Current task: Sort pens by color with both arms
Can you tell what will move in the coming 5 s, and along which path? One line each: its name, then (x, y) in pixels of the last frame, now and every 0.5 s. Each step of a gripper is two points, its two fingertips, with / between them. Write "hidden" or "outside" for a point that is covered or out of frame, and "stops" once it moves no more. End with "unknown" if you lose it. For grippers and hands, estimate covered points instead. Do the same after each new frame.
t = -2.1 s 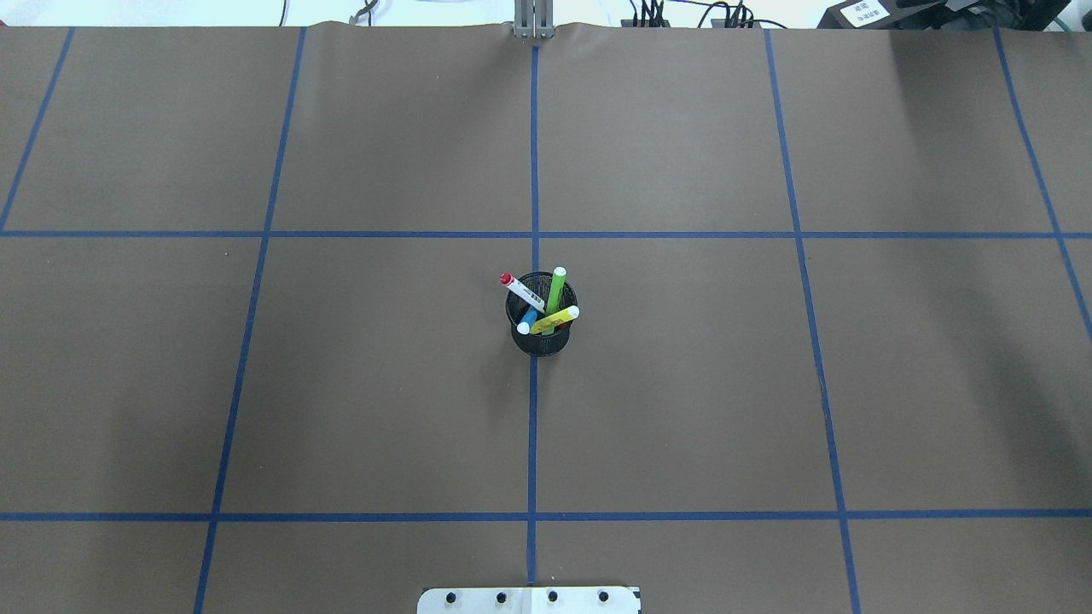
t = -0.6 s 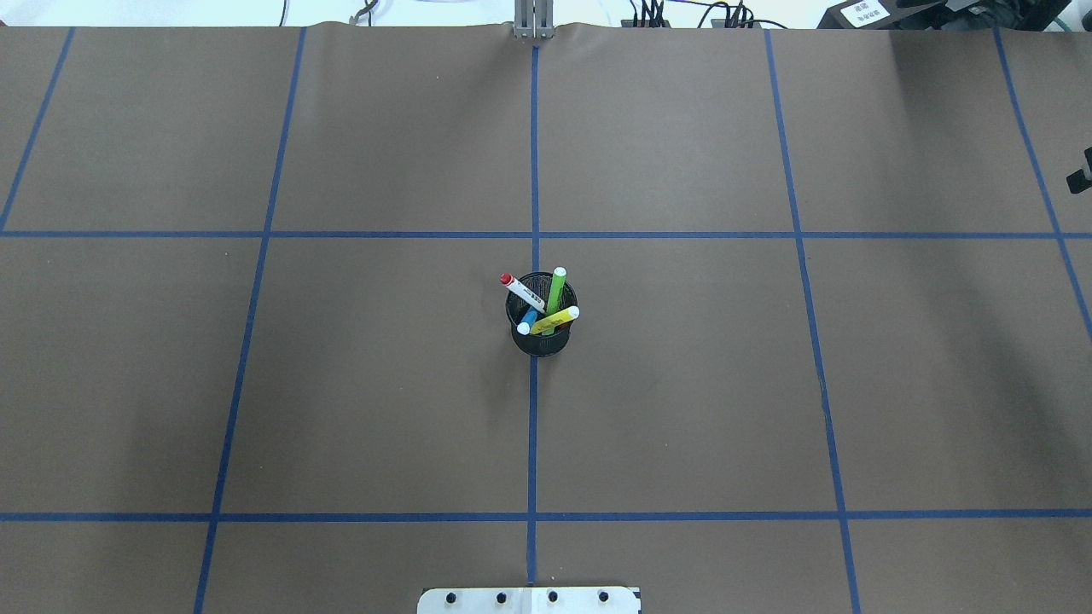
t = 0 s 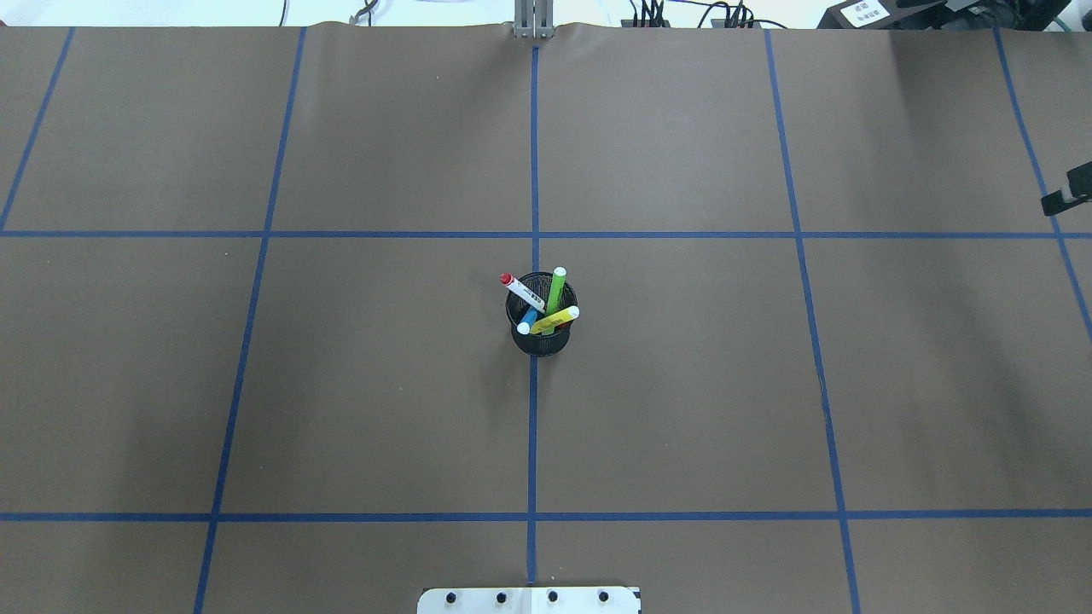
robot's right gripper: (1040, 210)/outside (847, 225)/(911, 246) (623, 263)/(693, 296) (505, 295)/(576, 328) (491, 317)/(555, 343) (502, 321)/(558, 340) (508, 326)/(548, 338) (505, 324)/(542, 333) (505, 320)/(542, 328) (508, 319)/(538, 325) (512, 317)/(525, 319)

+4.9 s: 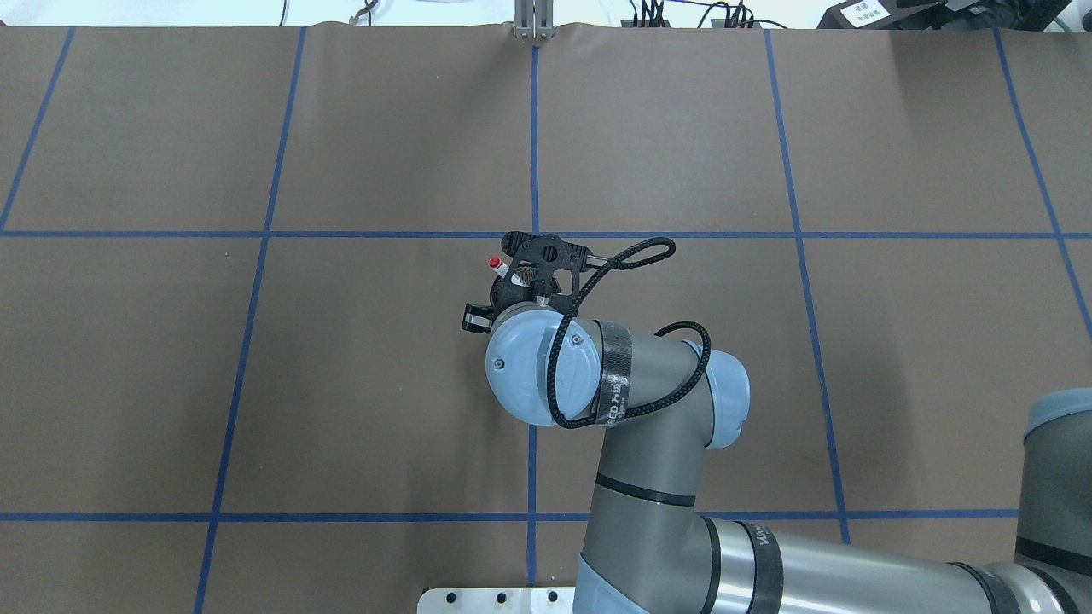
blue pen: hidden hidden hidden hidden hidden hidden (613, 144) (605, 164) stops
robot's left gripper: outside outside outside outside outside outside outside outside outside (105, 203)/(174, 193) (279, 235)/(347, 217)
robot's right gripper: (513, 318)/(526, 321) (510, 299)/(524, 302) (516, 287)/(531, 292) (586, 204)/(601, 211) (644, 129)/(657, 134) (643, 115)/(654, 119) (609, 141)/(620, 144) (603, 163)/(615, 165) (587, 179)/(636, 188) (629, 176)/(688, 190) (735, 179)/(790, 198)

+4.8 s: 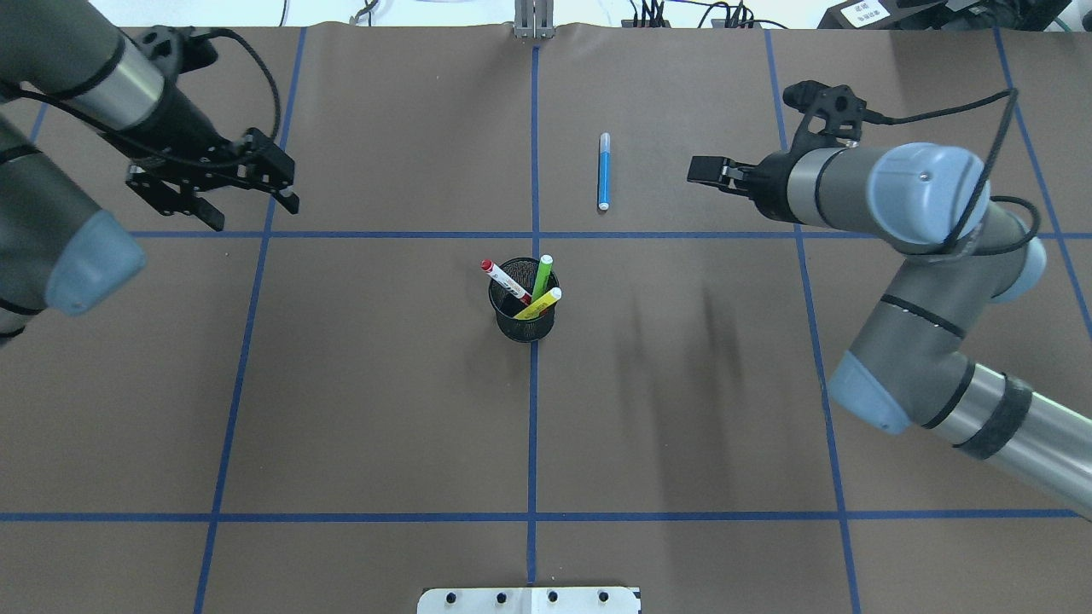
red and white marker: (508, 285) (508, 285) (508, 285) (508, 285) (508, 285) (511, 282) (516, 276) (521, 270) (530, 235) (543, 154) (549, 106)
robot's left gripper: (220, 223)/(289, 208) (347, 244)/(409, 222) (422, 259)/(477, 234) (452, 272)/(500, 248) (467, 281)/(508, 262) (471, 281)/(506, 265) (478, 279)/(508, 265) (494, 270)/(505, 265) (500, 228)/(512, 222) (508, 133)/(519, 125) (527, 112)/(538, 105)
robot's right gripper: (689, 173)/(745, 190) (779, 188)/(834, 207) (821, 197)/(876, 217) (829, 195)/(884, 215) (830, 192)/(886, 212) (831, 192)/(887, 212) (834, 192)/(890, 213) stops

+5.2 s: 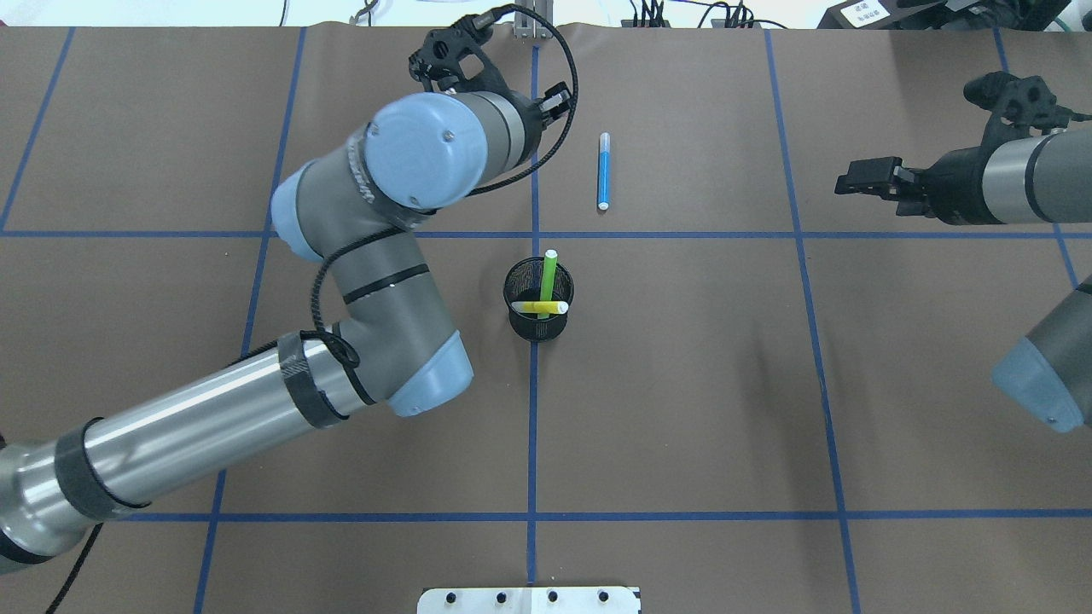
robot's left gripper: (536, 122)/(547, 115) (552, 135)/(562, 130) (551, 133)/(561, 129) (551, 136)/(562, 132) (538, 144)/(577, 132) (547, 113)/(610, 90) (452, 87)/(516, 62) (281, 91)/(343, 70) (138, 104)/(200, 94) (98, 120)/(161, 112) (65, 129)/(128, 123)
robot's right gripper: (839, 186)/(896, 206) (838, 188)/(894, 208) (835, 191)/(892, 211) (834, 196)/(891, 215) (830, 198)/(887, 217) (804, 188)/(860, 209) (701, 170)/(751, 207) (578, 169)/(629, 218) (530, 215)/(593, 247) (540, 227)/(601, 245) (532, 224)/(594, 240)

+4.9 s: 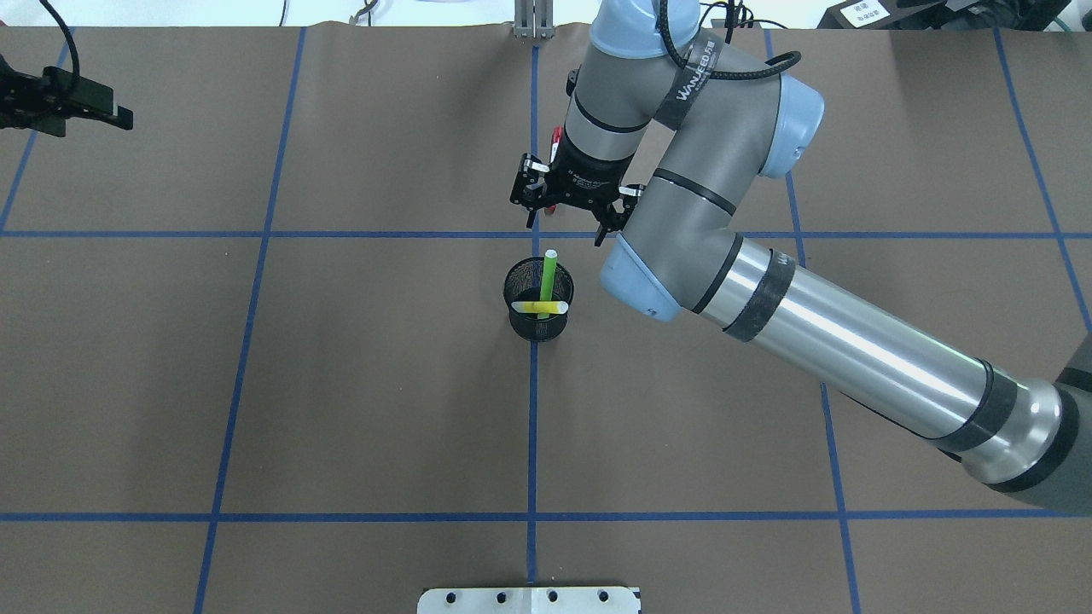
green pen: (548, 285) (548, 285) (548, 285) (548, 285) (548, 285) (547, 285) (542, 274) (538, 213) (536, 162) hidden hidden
robot's right gripper: (533, 224)/(595, 241) (517, 224)/(577, 239) (520, 234)/(574, 246) (530, 241)/(571, 251) (535, 250)/(565, 257) (537, 255)/(561, 260) (545, 247)/(558, 250) (538, 180)/(552, 184) (531, 120)/(546, 122) (501, 88)/(515, 89) (493, 92)/(506, 93)

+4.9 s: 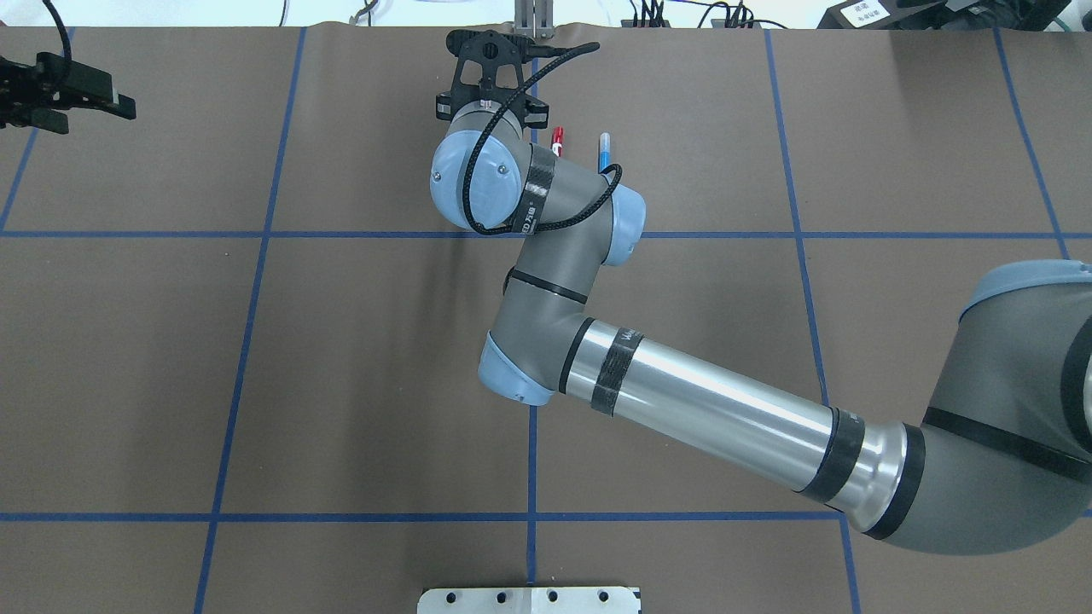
green pen: hidden hidden hidden hidden (521, 179) (537, 180) (548, 181) hidden hidden hidden hidden
robot's left gripper: (68, 124)/(131, 111) (73, 125)/(135, 112) (75, 123)/(138, 110) (77, 122)/(139, 109) (77, 123)/(140, 110) (95, 112)/(159, 95) (194, 115)/(263, 88) (328, 178)/(401, 153) (470, 223)/(541, 200) (537, 268)/(602, 243) (534, 297)/(590, 271)
robot's right gripper: (492, 92)/(505, 93) (498, 101)/(510, 103) (502, 110)/(514, 111) (502, 111)/(514, 111) (492, 109)/(516, 111) (470, 85)/(522, 92) (540, 37)/(600, 59) (702, 58)/(767, 86) (842, 87)/(906, 103) (866, 98)/(930, 113) (866, 99)/(931, 114)

